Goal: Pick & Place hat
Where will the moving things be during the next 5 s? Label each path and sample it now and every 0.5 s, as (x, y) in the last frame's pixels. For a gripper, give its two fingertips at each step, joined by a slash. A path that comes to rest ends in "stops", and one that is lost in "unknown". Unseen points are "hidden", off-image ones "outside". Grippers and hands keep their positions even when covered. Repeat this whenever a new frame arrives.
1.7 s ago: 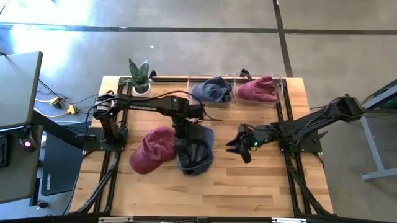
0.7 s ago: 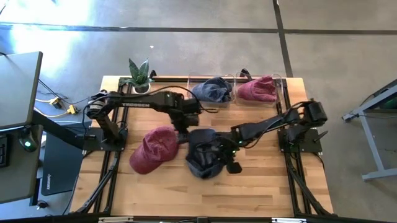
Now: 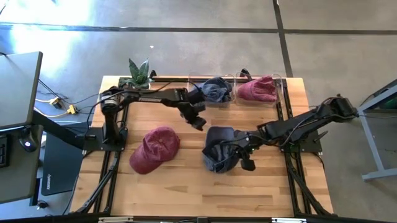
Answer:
dark blue baseball cap: (221, 149) (220, 148) (223, 143) (227, 137) (231, 132) (232, 131) (231, 133) (230, 136) (229, 139) (228, 142) (224, 143)
robot's left gripper: (200, 129)/(202, 132) (204, 132)/(209, 136) (212, 139)/(216, 142) (221, 132)/(221, 132) (223, 120)/(223, 120) (225, 123)/(225, 123) (227, 124)/(227, 124) (227, 122)/(227, 122) (231, 129)/(231, 129) (227, 132)/(227, 132) (221, 131)/(221, 131)
robot's right gripper: (232, 158)/(232, 158) (230, 157)/(230, 156) (228, 158)/(228, 158) (231, 158)/(231, 155) (227, 147)/(227, 147) (226, 139)/(226, 139) (225, 134)/(225, 134) (227, 138)/(227, 138) (224, 136)/(224, 136) (225, 131)/(225, 131) (227, 143)/(227, 143)

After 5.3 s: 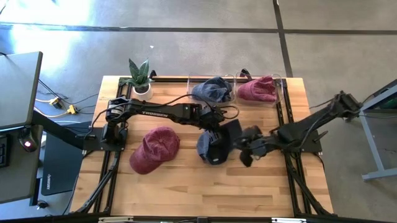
dark blue baseball cap: (219, 142) (220, 151) (218, 155) (215, 146) (212, 137) (214, 119) (216, 108) (215, 109) (214, 105) (209, 108) (209, 132)
robot's left gripper: (220, 127)/(221, 128) (222, 135)/(223, 135) (222, 138)/(222, 138) (218, 123)/(217, 130) (203, 95)/(204, 104) (199, 111)/(200, 119) (209, 106)/(209, 106) (214, 103)/(214, 103) (196, 88)/(196, 88) (196, 82)/(196, 82) (175, 83)/(175, 83)
robot's right gripper: (236, 147)/(236, 146) (248, 143)/(251, 136) (239, 146)/(239, 143) (237, 142)/(237, 142) (232, 138)/(232, 138) (229, 130)/(229, 130) (234, 117)/(234, 117) (232, 118)/(232, 118) (233, 121)/(234, 120) (232, 116)/(232, 116) (227, 137)/(227, 137)

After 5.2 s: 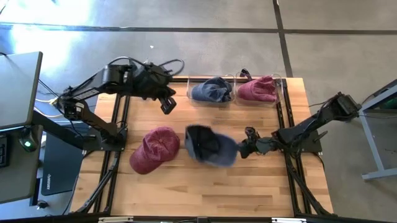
dark blue baseball cap: (210, 146) (216, 164) (217, 156) (216, 148) (215, 144) (215, 144) (216, 141) (219, 138) (222, 134) (220, 132) (216, 130)
robot's left gripper: (175, 91)/(175, 91) (186, 101)/(186, 101) (189, 109)/(189, 109) (186, 114)/(186, 114) (188, 122)/(188, 122) (204, 131)/(204, 131) (205, 136)/(205, 136) (206, 135)/(206, 135) (206, 142)/(206, 142) (217, 144)/(217, 144) (199, 131)/(199, 131)
robot's right gripper: (230, 147)/(231, 147) (233, 149)/(233, 149) (228, 127)/(229, 121) (240, 165)/(240, 164) (238, 135)/(238, 134) (222, 159)/(221, 153) (220, 159)/(220, 159) (232, 138)/(232, 137) (229, 133)/(233, 130) (224, 144)/(225, 141) (228, 146)/(230, 143)

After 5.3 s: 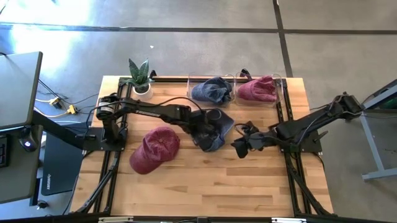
dark blue baseball cap: (213, 129) (212, 129) (212, 130) (211, 130) (211, 131) (208, 126) (204, 121) (204, 121) (210, 124) (220, 130) (223, 132)
robot's left gripper: (198, 132)/(198, 132) (208, 125)/(208, 125) (210, 124)/(212, 130) (208, 126)/(210, 133) (209, 132)/(209, 133) (205, 119)/(205, 119) (201, 112)/(202, 113) (186, 117)/(188, 122) (207, 140)/(207, 140) (214, 138)/(214, 139) (212, 137)/(214, 140)
robot's right gripper: (231, 145)/(234, 142) (226, 151)/(232, 147) (222, 157)/(226, 153) (220, 154)/(224, 150) (224, 162)/(226, 157) (230, 146)/(234, 142) (227, 146)/(232, 141) (226, 145)/(231, 141) (227, 148)/(231, 143) (226, 149)/(231, 145) (231, 151)/(238, 148)

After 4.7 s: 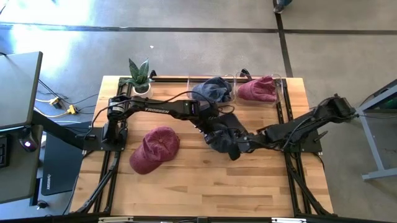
robot's left gripper: (215, 135)/(215, 135) (209, 131)/(212, 137) (204, 119)/(208, 126) (192, 111)/(196, 118) (204, 125)/(206, 132) (219, 125)/(220, 134) (217, 132)/(217, 135) (213, 131)/(213, 131) (205, 129)/(205, 129) (207, 132)/(207, 133) (203, 132)/(203, 132)
robot's right gripper: (227, 150)/(233, 147) (238, 151)/(244, 148) (228, 144)/(231, 142) (236, 147)/(238, 147) (239, 143)/(239, 143) (234, 143)/(234, 143) (233, 144)/(234, 144) (233, 149)/(233, 149) (239, 153)/(239, 153) (224, 154)/(224, 154) (218, 146)/(218, 146)

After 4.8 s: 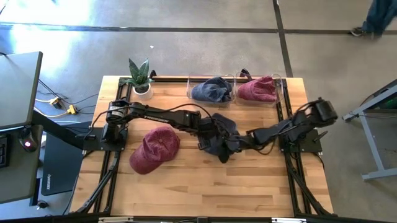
dark blue baseball cap: (219, 134) (218, 132) (216, 132) (213, 132) (212, 132) (223, 132) (226, 132) (225, 131) (229, 142) (220, 167) (217, 170)
robot's left gripper: (205, 132)/(206, 132) (203, 131)/(203, 131) (206, 132)/(206, 132) (200, 132)/(200, 132) (193, 130)/(195, 136) (191, 125)/(192, 132) (198, 138)/(197, 145) (184, 133)/(183, 140) (196, 127)/(196, 134) (193, 127)/(193, 134) (192, 128)/(192, 135)
robot's right gripper: (216, 148)/(216, 148) (231, 145)/(231, 145) (216, 148)/(216, 148) (220, 145)/(220, 145) (220, 140)/(220, 140) (232, 140)/(232, 140) (233, 155)/(231, 148) (226, 146)/(226, 145) (227, 153)/(227, 153) (221, 157)/(221, 157) (219, 145)/(219, 144)

